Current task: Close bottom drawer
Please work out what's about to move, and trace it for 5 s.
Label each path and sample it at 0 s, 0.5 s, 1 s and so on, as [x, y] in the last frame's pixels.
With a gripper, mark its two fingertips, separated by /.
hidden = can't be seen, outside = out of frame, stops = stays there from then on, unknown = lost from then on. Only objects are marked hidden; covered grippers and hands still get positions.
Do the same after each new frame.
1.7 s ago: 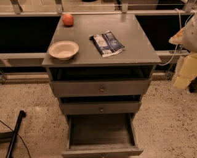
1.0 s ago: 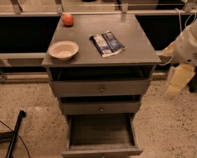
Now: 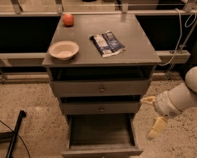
robot gripper: [140, 101]/[149, 138] [129, 110]/[136, 146] [124, 115]/[127, 149] [122, 119]/[122, 151] [119, 123]/[119, 154] [118, 127]/[117, 156] [116, 131]/[116, 157] [119, 142]/[117, 157] [119, 147]/[119, 152] [119, 144]/[119, 157] [119, 144]/[119, 157]

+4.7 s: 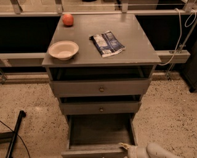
grey wooden drawer with knob: [102, 137] [102, 137] [102, 137] [102, 137] [102, 137] [102, 137] [102, 134] [101, 129] [101, 128] [101, 127] [101, 124]
robot gripper: [119, 143]/[119, 157] [119, 145]/[119, 157] [119, 147]/[119, 157] [119, 150]/[119, 157] [119, 156]/[118, 157] [118, 155]/[118, 157] [117, 151]/[117, 153] [115, 145]/[115, 147] [113, 142]/[113, 144] [112, 140]/[112, 141] [110, 137]/[110, 138]

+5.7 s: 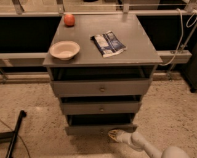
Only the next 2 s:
robot gripper: [108, 132]/[108, 134] [107, 130]/[107, 131] [105, 126]/[105, 128] [106, 124]/[106, 126] [107, 124]/[107, 126]

